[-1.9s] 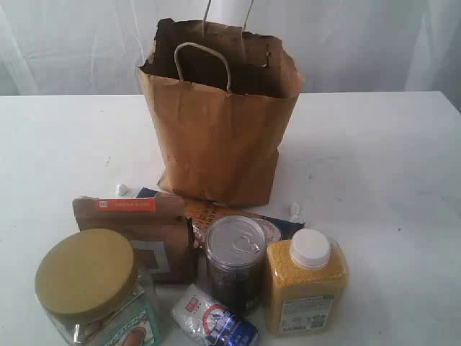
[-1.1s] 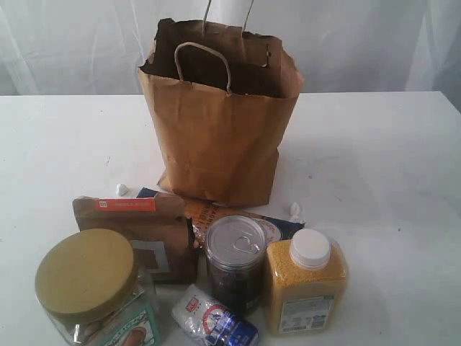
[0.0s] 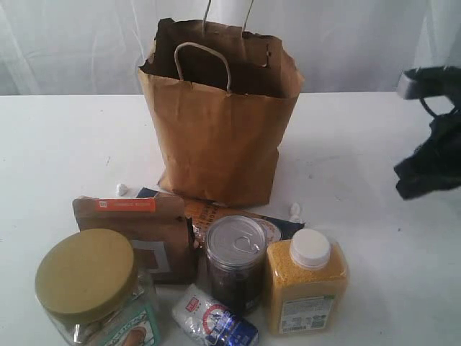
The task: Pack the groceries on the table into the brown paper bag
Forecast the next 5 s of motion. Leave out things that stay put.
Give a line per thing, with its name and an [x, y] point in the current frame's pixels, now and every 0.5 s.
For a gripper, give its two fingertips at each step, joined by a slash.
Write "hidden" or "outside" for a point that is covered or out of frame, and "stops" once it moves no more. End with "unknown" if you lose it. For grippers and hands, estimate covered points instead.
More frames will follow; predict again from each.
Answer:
yellow grain bottle with white cap: [306, 284] [306, 284] [306, 284] [306, 284] [303, 287] [291, 177] hidden [222, 19] [218, 43] [219, 45] [225, 50]
robot's right gripper: [403, 192]/[403, 192] [332, 259]/[327, 221] [311, 299]/[297, 227] [312, 320]/[300, 251] [309, 305]/[308, 263] [313, 253]/[325, 212] outside [204, 2]/outside [200, 30]/[232, 12] stops

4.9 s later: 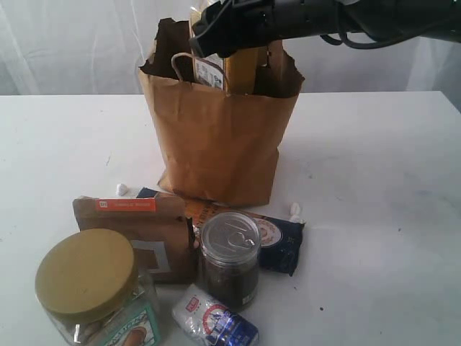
brown paper bag: [220, 112] [207, 108] [195, 104] [187, 102] stops
robot's right gripper: [199, 30]/[232, 12] [195, 19]/outside [193, 17]/outside [192, 50]/[237, 13] [317, 128]/[329, 116] [263, 216]/[272, 211] [196, 208]/[232, 189] [222, 175]/[250, 142] [217, 211]/[246, 174] [209, 202]/[241, 164] [214, 237]/[250, 195]

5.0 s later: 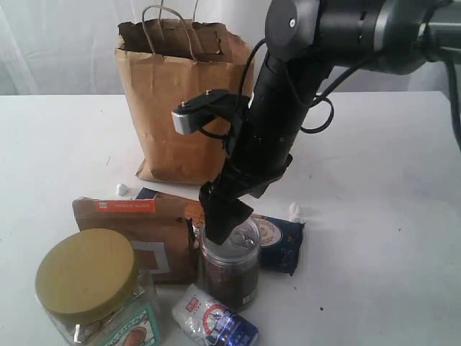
dark can with silver pull-tab lid: [230, 260] [229, 260] [227, 261] [228, 261] [229, 260] [230, 261] [230, 263] [230, 263] [232, 260] [238, 250] [241, 204]
robot's right gripper: [214, 237]/[250, 195] [206, 255]/[242, 212] [204, 259]/[242, 212] [217, 248]/[253, 198] [199, 242]/[246, 199] [192, 245]/[242, 205] [196, 228]/[229, 175] [217, 263]/[237, 203] [225, 274]/[241, 216] [227, 264]/[245, 220] [231, 219]/[253, 172]

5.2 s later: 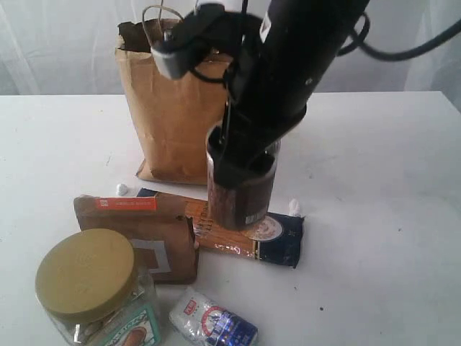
dark can with silver pull-tab lid: [241, 177] [160, 0] [181, 0] [184, 1] [207, 9] [207, 20] [207, 31] [209, 42] [218, 55] [225, 63] hidden
robot's right gripper: [225, 181]/[252, 133] outside outside outside outside outside outside [172, 13]/outside [196, 26]/[238, 3] [196, 30]/[237, 8] [190, 34]/[244, 5]

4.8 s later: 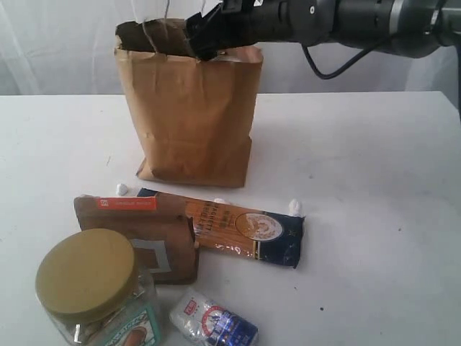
robot's right gripper: [192, 35]/[242, 8] [190, 30]/outside [200, 58]/[253, 25] [233, 155]/[278, 119] [249, 202]/[290, 165] [301, 278]/[344, 241] [318, 262]/[326, 254] [258, 118]/[258, 118] [255, 43]/[255, 43] outside outside

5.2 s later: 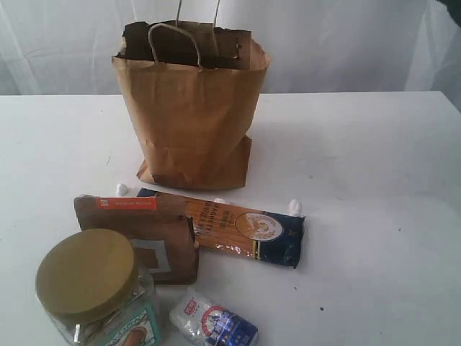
robot's left gripper: outside [32, 89]/[36, 90] outside outside [29, 89]/[35, 100] [56, 139]/[79, 183] outside outside outside outside outside
robot's right gripper: outside [245, 147]/[245, 147] [208, 159]/[208, 159] [209, 168]/[209, 167] outside outside [62, 320]/[105, 255] [107, 290]/[137, 225] [92, 299]/[134, 212] [110, 333]/[154, 238] [55, 319]/[103, 230]

